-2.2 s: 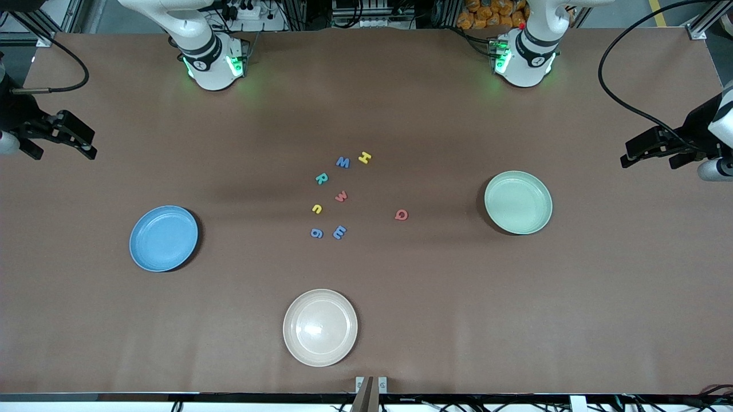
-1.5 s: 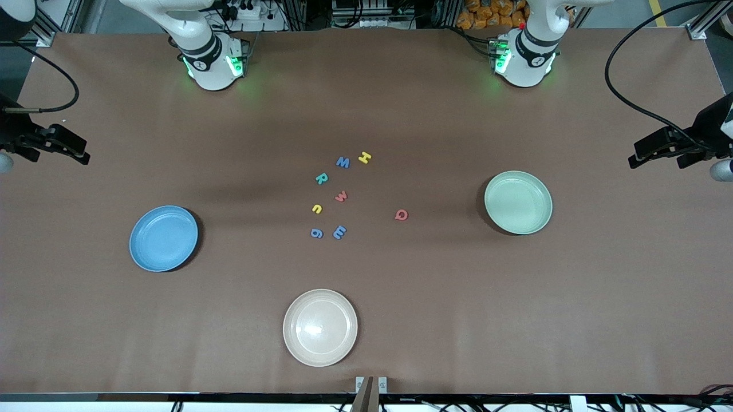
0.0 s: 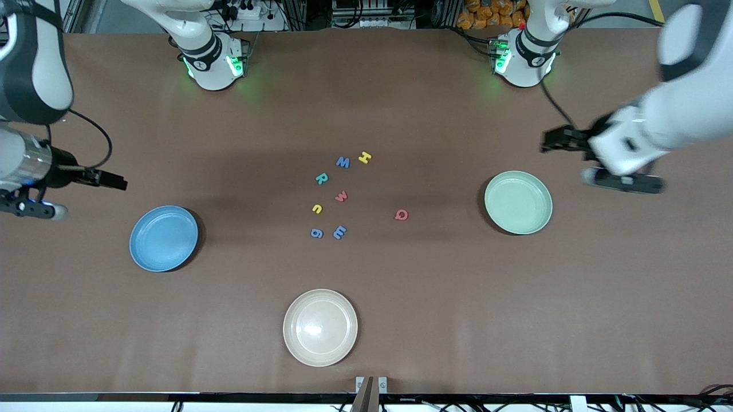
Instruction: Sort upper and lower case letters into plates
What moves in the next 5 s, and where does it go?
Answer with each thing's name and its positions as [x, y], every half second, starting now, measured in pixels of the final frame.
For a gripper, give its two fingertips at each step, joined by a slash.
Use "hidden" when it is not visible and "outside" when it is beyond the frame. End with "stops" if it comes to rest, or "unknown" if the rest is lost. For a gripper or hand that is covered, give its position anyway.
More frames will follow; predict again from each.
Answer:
robot's left gripper: [543, 150]/[583, 156] [454, 145]/[491, 161] [418, 187]/[449, 203] [388, 198]/[414, 215] [380, 202]/[403, 219] [381, 202]/[404, 219] [383, 204]/[406, 220] [385, 204]/[409, 221] [381, 204]/[403, 221] [380, 207]/[402, 223] [384, 211]/[397, 220]
robot's right gripper: [89, 180]/[125, 186] [118, 212]/[151, 220] [149, 223]/[182, 228] [146, 225]/[178, 230] [149, 226]/[181, 233] [144, 220]/[176, 226] stops

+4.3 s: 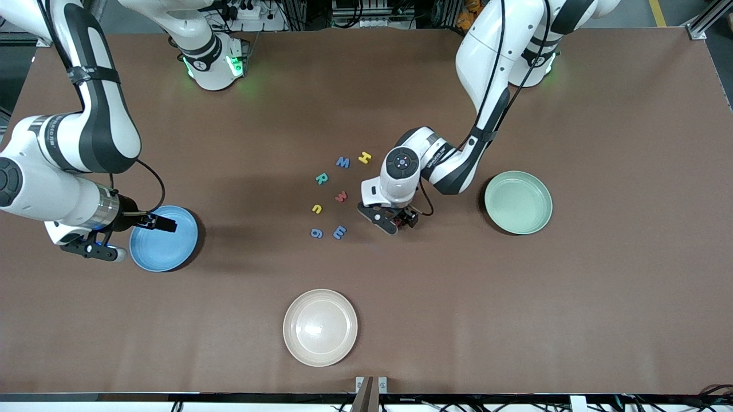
robot's left gripper: [380, 206]/[403, 222] [383, 210]/[398, 221] [385, 212]/[395, 219] [385, 212]/[395, 220] [389, 210]/[400, 218] [406, 210]/[416, 219] [447, 209]/[455, 219] [477, 192]/[486, 202] [509, 183]/[518, 192] [509, 184]/[518, 193] [502, 183]/[519, 198]
robot's right gripper: [142, 221]/[174, 228] [142, 221]/[174, 228] [142, 221]/[174, 228] [144, 221]/[175, 228] [157, 224]/[189, 232] [195, 227]/[224, 238] [247, 215]/[274, 227] [282, 209]/[307, 225] [303, 201]/[328, 215] stops

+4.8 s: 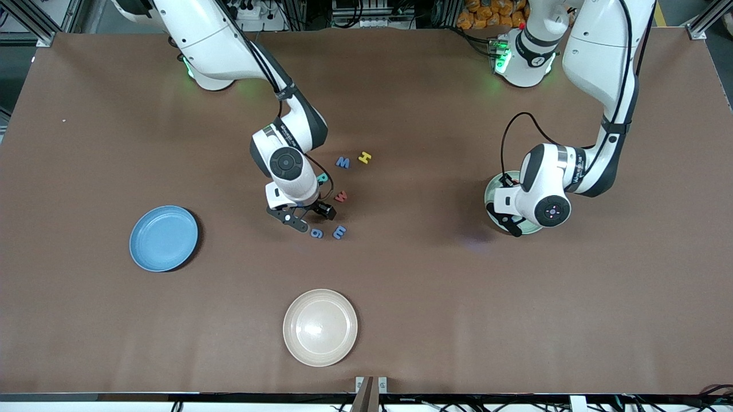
yellow letter u: hidden [317, 208] [317, 208] [317, 208] [317, 208] [317, 208] [285, 216] [246, 225] hidden [176, 241] [176, 244]
robot's left gripper: [505, 184]/[518, 197] [493, 181]/[513, 197] [473, 179]/[496, 192] [464, 177]/[488, 190] [457, 176]/[483, 188] [454, 175]/[480, 188] [452, 175]/[479, 188] [443, 176]/[470, 189] [408, 175]/[435, 188] [362, 161]/[390, 172] [350, 163]/[374, 176]
robot's right gripper: [302, 202]/[326, 216] [305, 200]/[329, 213] [309, 195]/[333, 208] [306, 201]/[329, 214] [305, 198]/[328, 211] [314, 204]/[322, 208] [304, 211]/[311, 215] [238, 221]/[245, 225] [174, 225]/[182, 228] [153, 220]/[170, 227] [147, 217]/[174, 228]

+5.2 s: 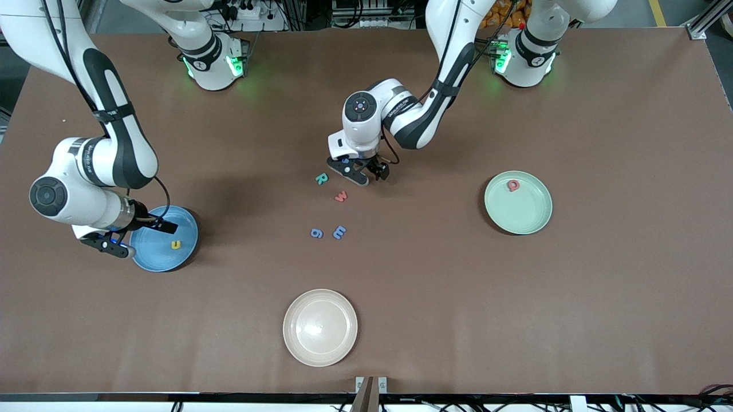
robot's left gripper: [352, 163]/[376, 177] [354, 158]/[377, 171] [357, 157]/[375, 168] [357, 158]/[373, 166] [356, 157]/[372, 164] [356, 156]/[370, 162] [359, 157]/[368, 161] [360, 158]/[369, 163] [385, 170]/[394, 176] [427, 176]/[436, 183] [470, 178]/[478, 186]
robot's right gripper: [147, 217]/[174, 228] [147, 217]/[174, 228] [147, 217]/[174, 227] [147, 217]/[174, 227] [147, 217]/[174, 227] [147, 217]/[174, 227] [150, 217]/[177, 227] [179, 218]/[207, 229] [222, 212]/[247, 228] [287, 189]/[310, 208] [324, 182]/[344, 201]

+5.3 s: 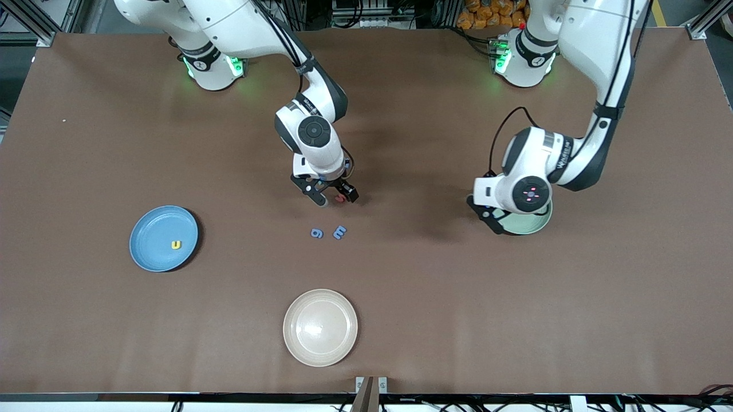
robot's left gripper: [493, 188]/[501, 196] [499, 190]/[507, 198] [493, 186]/[511, 202] [465, 178]/[491, 195] [453, 175]/[480, 188] [420, 167]/[448, 178] [364, 155]/[393, 166] [329, 155]/[356, 166] [326, 156]/[350, 167] [329, 159]/[354, 167] [333, 162]/[351, 167]
robot's right gripper: [329, 180]/[349, 198] [330, 186]/[350, 204] [331, 188]/[351, 206] [335, 190]/[349, 203] [340, 194]/[346, 199] [311, 203]/[318, 209] [232, 222]/[239, 228] [171, 224]/[179, 228] [143, 217]/[164, 226] [144, 216]/[172, 227] [149, 216]/[177, 227]

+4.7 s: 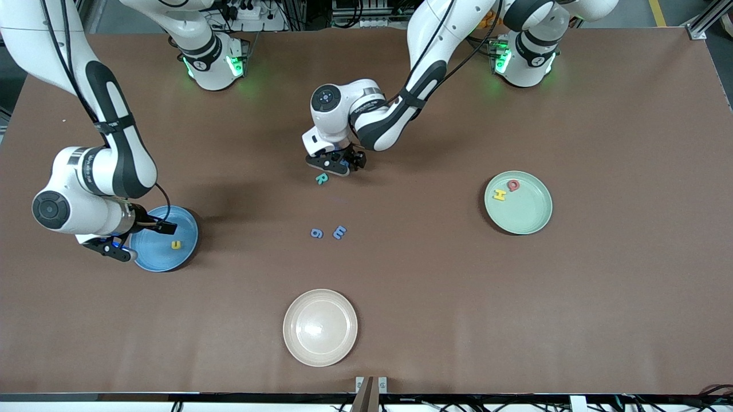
robot's left gripper: [332, 160]/[354, 167] [335, 162]/[349, 167] [335, 163]/[347, 166] [343, 171]/[355, 174] [365, 179]/[377, 184] [406, 179]/[418, 187] [465, 177]/[475, 187] [501, 184]/[510, 194] [516, 193]/[524, 203] [515, 193]/[524, 204] [509, 188]/[528, 209]
robot's right gripper: [146, 216]/[173, 227] [154, 216]/[182, 227] [170, 218]/[198, 230] [192, 218]/[217, 235] [219, 220]/[238, 243] [273, 216]/[286, 243] [306, 213]/[315, 240] [313, 215]/[316, 243] [317, 213]/[320, 241] [317, 214]/[319, 242] [318, 224]/[320, 238]

